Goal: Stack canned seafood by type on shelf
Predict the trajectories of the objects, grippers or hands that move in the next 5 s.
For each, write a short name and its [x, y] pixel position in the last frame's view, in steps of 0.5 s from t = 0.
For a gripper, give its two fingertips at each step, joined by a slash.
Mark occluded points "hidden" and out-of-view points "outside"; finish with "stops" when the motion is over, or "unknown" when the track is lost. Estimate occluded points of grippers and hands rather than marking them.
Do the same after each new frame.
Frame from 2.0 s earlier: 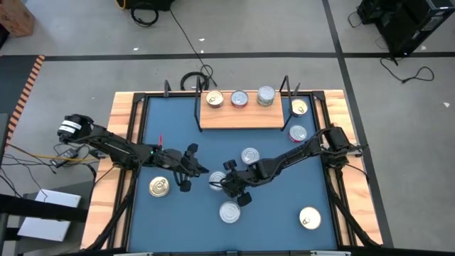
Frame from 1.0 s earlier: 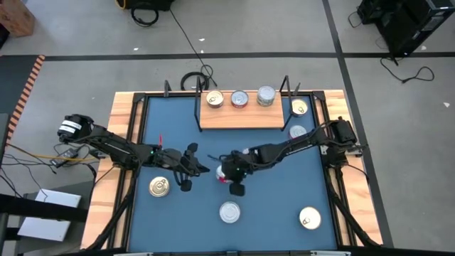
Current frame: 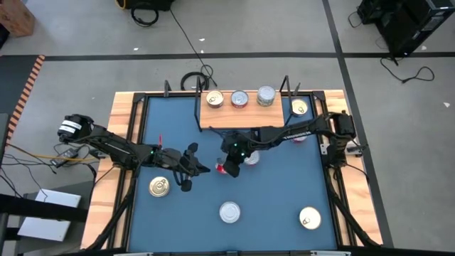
robot's right gripper: [223, 168]/[223, 167] [223, 160]/[223, 160] [224, 155]/[224, 155] [225, 164]/[225, 164] [227, 161]/[227, 161] [226, 158]/[228, 156] [226, 166]/[229, 154] [227, 168]/[230, 156] [229, 168]/[232, 159] [232, 160]/[233, 154] [237, 120]/[237, 114]

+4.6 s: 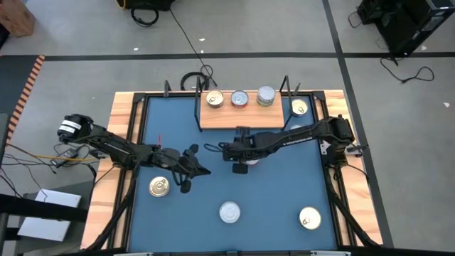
robot's left gripper: [210, 173]/[210, 173] [211, 173]/[211, 173] [211, 173]/[211, 173] [211, 173]/[211, 173] [211, 174]/[211, 174] [210, 175]/[210, 175] [210, 176]/[210, 176] [210, 177]/[210, 177] [210, 177]/[210, 177] [204, 177]/[204, 177] [193, 184]/[193, 184]
robot's right gripper: [234, 152]/[234, 145] [236, 114]/[236, 108] [240, 103]/[240, 97] [242, 100]/[241, 94] [241, 103]/[239, 94] [242, 105]/[241, 94] [241, 104]/[241, 93] [243, 106]/[245, 94] [240, 107]/[242, 98] [227, 127]/[227, 126] [224, 152]/[224, 151]

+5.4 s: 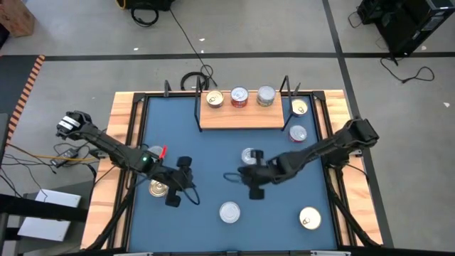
red can with silver lid: [240, 95] [240, 95] [240, 95] [238, 95] [232, 96] [229, 96] stops
wooden shelf with black frame: [242, 110] [242, 110] [242, 110] [240, 110] [234, 110] stops
can with gold pull-tab lid: [215, 99] [215, 99] [215, 99] [213, 99] [207, 99] stops
red can with silver lid: [240, 100] [240, 100] [240, 100] [238, 100] [232, 100] stops
silver can: [266, 96] [266, 96] [266, 96] [265, 96] [259, 96] [256, 96] stops
robot's left gripper: [195, 186]/[195, 187] [204, 186]/[204, 186] [207, 183]/[207, 183] stops
robot's right gripper: [244, 175]/[244, 175] [274, 169]/[274, 169] [288, 130]/[288, 130] [296, 109]/[296, 109] [286, 109]/[286, 109] [284, 107]/[284, 107] [298, 107]/[298, 107] [299, 112]/[300, 112] stops

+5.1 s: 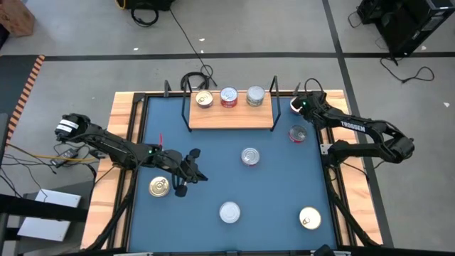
can with gold pull-tab lid: [299, 106] [299, 111] [299, 115] [301, 120] [306, 124] [308, 126] hidden hidden hidden [309, 126] [307, 126]
robot's right gripper: [303, 111]/[304, 112] [303, 112]/[303, 112] [306, 116]/[306, 116] [309, 120]/[309, 120] [309, 117]/[309, 117] [301, 128]/[304, 127] [301, 133]/[305, 131] [303, 133]/[307, 131] [303, 135]/[307, 133] [302, 131]/[302, 131] [303, 125]/[303, 125]

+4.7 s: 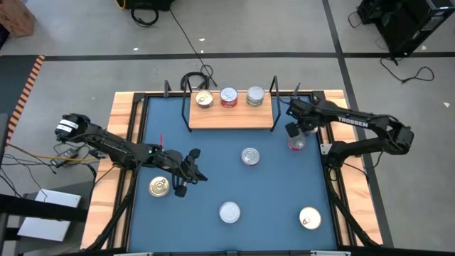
can with gold pull-tab lid: [309, 126] [305, 127] hidden hidden hidden hidden hidden hidden hidden [266, 151] [249, 152]
robot's left gripper: [207, 180]/[207, 180] [207, 180]/[207, 180] [207, 180]/[207, 180] [207, 180]/[207, 180] [207, 180]/[207, 180] [206, 180]/[206, 180] [206, 180]/[206, 180] [206, 180]/[206, 180] [206, 180]/[206, 180] [209, 174]/[209, 175] [210, 169]/[210, 171]
robot's right gripper: [304, 127]/[304, 127] [300, 126]/[300, 126] [289, 144]/[289, 144] [275, 161]/[276, 160] [272, 153]/[280, 147] [272, 150]/[281, 141] [268, 151]/[277, 142] [268, 151]/[276, 141] [271, 156]/[279, 146] [267, 157]/[272, 150] [254, 154]/[259, 150]

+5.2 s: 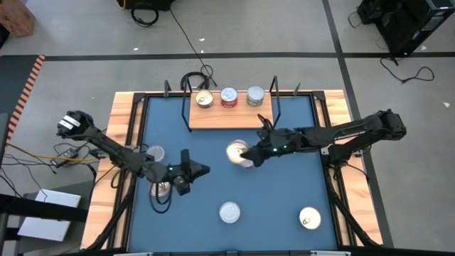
can with gold pull-tab lid: [238, 152] [230, 154] [225, 156] [225, 159] [225, 159] [226, 160] [226, 161] [226, 161] [226, 161] [221, 144] [215, 124]
robot's left gripper: [209, 168]/[209, 170] [212, 170]/[212, 173] [213, 165]/[214, 165] [213, 168]/[214, 166] [218, 165]/[218, 163] [217, 164]/[218, 163] [218, 166]/[218, 164] [220, 165]/[220, 164] [221, 164]/[221, 163] [219, 155]/[219, 156] [211, 116]/[211, 121]
robot's right gripper: [241, 156]/[244, 153] [229, 158]/[231, 156] [229, 161]/[230, 159] [229, 163]/[231, 162] [229, 164]/[231, 163] [229, 165]/[231, 164] [229, 166]/[231, 166] [230, 166]/[231, 166] [230, 167]/[231, 166] [231, 166]/[233, 162] [248, 153]/[250, 148]

